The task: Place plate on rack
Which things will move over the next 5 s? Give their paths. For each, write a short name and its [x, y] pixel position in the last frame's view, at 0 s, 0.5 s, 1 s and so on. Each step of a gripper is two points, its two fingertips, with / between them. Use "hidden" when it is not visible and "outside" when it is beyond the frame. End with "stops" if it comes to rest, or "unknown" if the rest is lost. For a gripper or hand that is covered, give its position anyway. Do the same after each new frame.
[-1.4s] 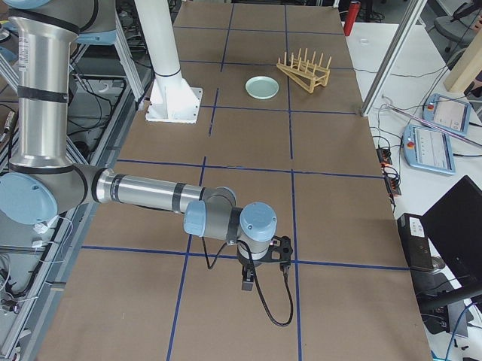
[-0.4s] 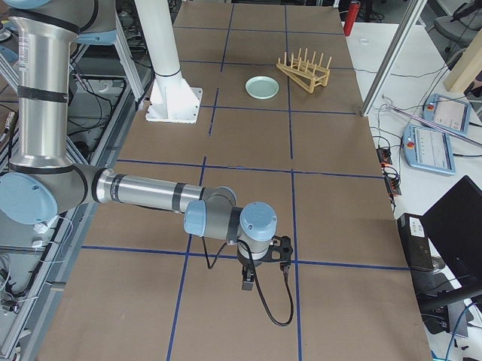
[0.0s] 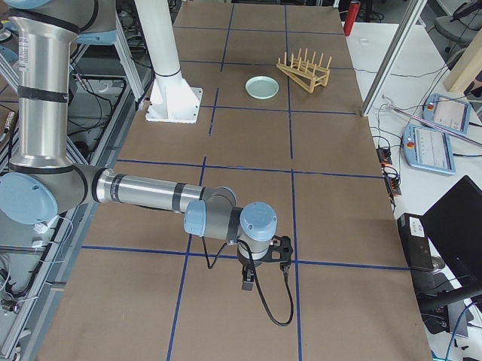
pale green plate: [262, 87] [262, 87] [262, 87] [262, 87] [264, 87] [266, 87] [275, 77] [291, 59] [308, 42] [317, 36] [322, 39]
robot's left gripper: [278, 9]/[279, 14] [275, 39]/[279, 44] [268, 68]/[272, 77] [263, 87]/[267, 97] [267, 94]/[270, 102] [269, 98]/[270, 101] [274, 93]/[275, 94] [291, 64]/[291, 64] [313, 31]/[313, 31] [324, 25]/[324, 24] [326, 28]/[326, 28]

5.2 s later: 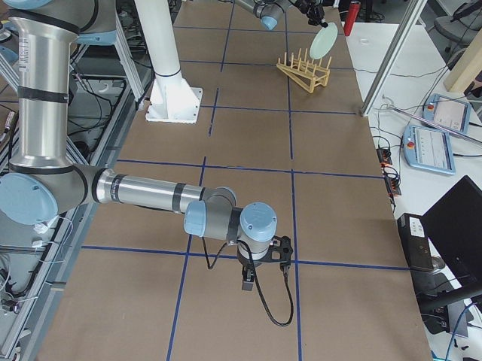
pale green plate: [323, 41] [321, 47] [318, 54] [318, 57] stops
robot's left gripper: [325, 32]/[325, 31] [322, 40]/[322, 40] [319, 47]/[320, 47] [319, 49]/[319, 48] [317, 43]/[322, 37] [305, 24]/[308, 25] [285, 5]/[284, 10] outside outside stops

